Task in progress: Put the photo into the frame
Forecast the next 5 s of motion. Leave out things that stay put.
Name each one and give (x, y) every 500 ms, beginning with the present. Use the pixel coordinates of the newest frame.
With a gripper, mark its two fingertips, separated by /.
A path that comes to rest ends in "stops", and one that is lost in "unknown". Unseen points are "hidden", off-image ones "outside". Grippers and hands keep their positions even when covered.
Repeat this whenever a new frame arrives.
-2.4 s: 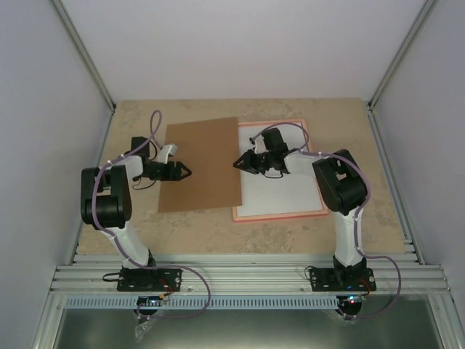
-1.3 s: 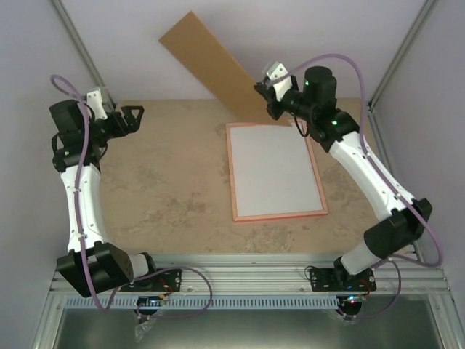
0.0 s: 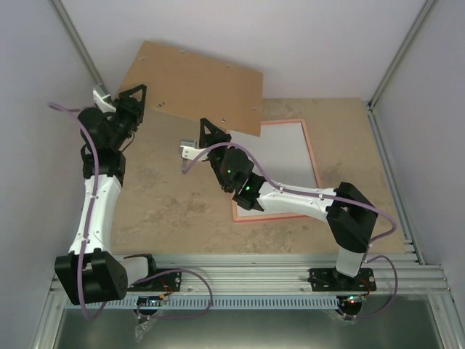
brown backing board: (195, 87) (203, 100) (199, 110) (204, 121) (206, 123) (210, 128) (222, 142) (239, 160) (254, 177) stops
pink wooden picture frame: (272, 168) (272, 168) (272, 168) (272, 168) (272, 168) (264, 169) (254, 173) stops
white photo sheet: (272, 168) (272, 168) (272, 168) (272, 168) (272, 168) (264, 169) (254, 173) stops
robot's left gripper: (143, 94)/(144, 86) (147, 105)/(147, 104) (147, 105)/(148, 105) (157, 109)/(157, 109) (158, 111)/(158, 110) (161, 112)/(161, 112) (171, 121)/(171, 121) (192, 129)/(192, 129) (209, 140)/(209, 140) (211, 141)/(211, 141) (209, 140)/(211, 136)
robot's right gripper: (204, 119)/(204, 119) (215, 142)/(217, 132) (263, 148)/(278, 118) (315, 146)/(327, 142) (311, 149)/(320, 149) (302, 155)/(307, 156) (294, 164)/(300, 165) (305, 135)/(308, 132) (293, 157)/(294, 158) (291, 165)/(291, 166) (290, 164)/(290, 164)

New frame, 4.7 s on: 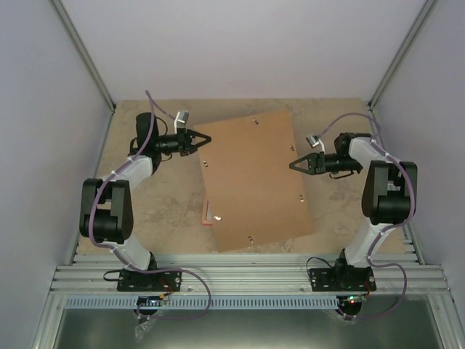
brown backing board: (254, 177) (256, 174) (261, 170) (259, 164) (255, 167) (251, 171) (250, 173) (248, 173) stops
robot's left gripper: (211, 140)/(211, 139) (206, 143)/(212, 137) (191, 141)/(201, 134) (190, 142)/(200, 135) (187, 148)/(199, 141) (186, 151)/(198, 144) (185, 153)/(198, 146) (185, 153)/(198, 146) (181, 152)/(196, 145) (184, 154)/(200, 150) (210, 171)/(219, 181)
robot's right gripper: (291, 166)/(291, 166) (291, 161)/(291, 161) (293, 157)/(293, 157) (293, 153)/(293, 154) (285, 158)/(285, 159) (284, 160)/(285, 163) (280, 161)/(286, 166) (269, 160)/(282, 166) (274, 158)/(291, 161) (267, 165)/(282, 166) (264, 180)/(268, 174)

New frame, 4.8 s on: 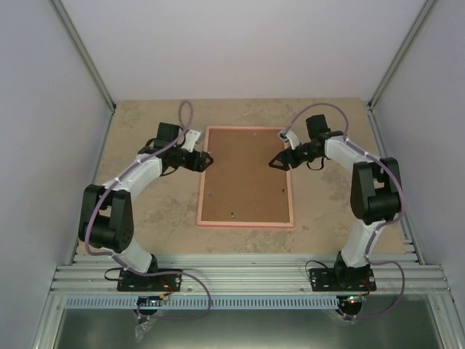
robot's left gripper: (198, 156)/(213, 161) (211, 194)/(216, 202) (208, 178)/(220, 193) (196, 175)/(215, 184) (194, 182)/(211, 190) (196, 181)/(211, 191) (197, 182)/(208, 192) (198, 184)/(204, 190) (196, 183)/(207, 191) (195, 188)/(207, 196) (196, 186)/(204, 188)
robot's right gripper: (270, 165)/(277, 160) (269, 200)/(271, 195) (265, 191)/(267, 186) (239, 192)/(240, 189) (238, 200)/(239, 198) (238, 200)/(238, 198) (238, 200)/(239, 198) (238, 199)/(239, 197) (238, 199)/(239, 197) (218, 199)/(219, 197) (216, 200)/(216, 196)

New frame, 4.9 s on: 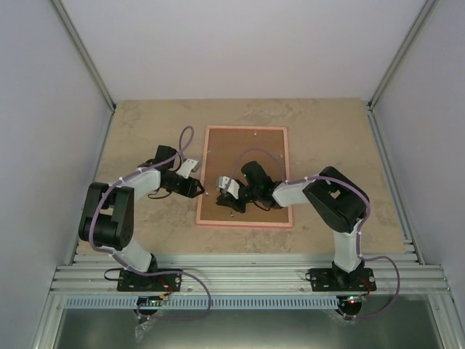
brown backing board: (246, 174) (246, 174) (247, 173) (248, 173) (248, 172) (248, 172) (248, 172) (248, 172) (241, 177) (233, 191) (229, 200)
pink wooden picture frame: (246, 174) (246, 174) (247, 174) (248, 174) (248, 173) (248, 173) (248, 173) (248, 172) (241, 177) (233, 191) (229, 200)
robot's left gripper: (195, 188)/(204, 191) (198, 187)/(203, 188) (202, 186)/(203, 186) (202, 185)/(202, 185) (201, 184)/(203, 185) (198, 184)/(204, 186) (198, 184)/(207, 188) (207, 161)/(219, 173) (202, 122)/(218, 140) (231, 143)/(238, 154) (251, 158)/(253, 164)
robot's right gripper: (217, 203)/(218, 199) (210, 191)/(210, 187) (209, 192)/(209, 188) (207, 191)/(207, 188) (208, 192)/(208, 186) (229, 201)/(228, 194) (260, 164)/(262, 159) (289, 152)/(295, 149) (281, 151)/(284, 149) (265, 166)/(267, 165) (269, 176)/(272, 175)

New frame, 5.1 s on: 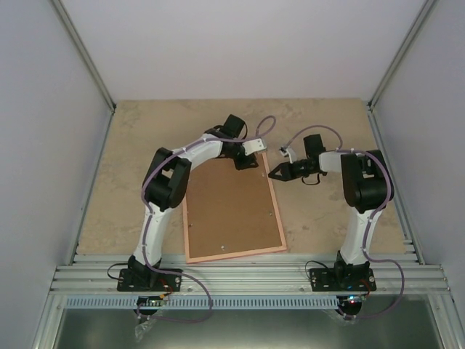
robot's left gripper: (255, 160)/(257, 166) (261, 169)/(262, 174) (265, 173)/(265, 177) (266, 171)/(266, 174) (263, 173)/(265, 181) (270, 211)/(270, 216) (270, 214)/(270, 219) (275, 214)/(275, 219) (278, 214)/(277, 216) (264, 193)/(265, 204) (235, 170)/(242, 184)
robot's right gripper: (269, 176)/(272, 175) (271, 178)/(274, 177) (271, 178)/(273, 178) (272, 177)/(274, 177) (281, 177)/(284, 177) (278, 191)/(281, 191) (276, 190)/(280, 190) (275, 191)/(277, 191) (275, 191)/(277, 191) (275, 187)/(279, 187) (274, 186)/(284, 182)

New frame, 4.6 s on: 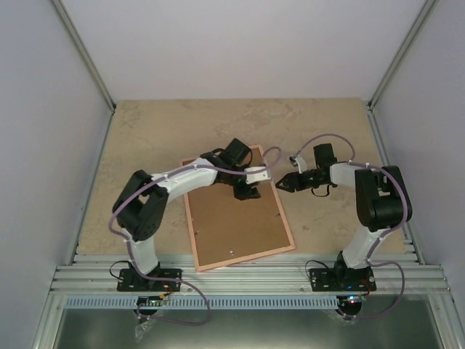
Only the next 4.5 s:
brown backing board: (232, 205) (232, 205) (232, 205) (234, 203) (236, 202) (238, 199) (240, 196) stops
pink wooden picture frame: (232, 205) (232, 205) (232, 205) (234, 203) (236, 202) (238, 199) (240, 196) stops
robot's left gripper: (257, 184)/(259, 197) (233, 171)/(240, 185) (230, 172)/(237, 186) (230, 171)/(237, 186) (231, 171)/(238, 185) (232, 171)/(239, 186) (234, 171)/(240, 185) (234, 171)/(241, 185) (235, 171)/(242, 185) (238, 186)/(243, 200)
robot's right gripper: (276, 185)/(284, 184) (274, 187)/(284, 182) (275, 187)/(284, 182) (275, 184)/(282, 180) (276, 180)/(280, 177) (276, 176)/(280, 174) (277, 169)/(280, 167) (278, 165)/(281, 162) (284, 174)/(293, 167) (281, 178)/(289, 172)

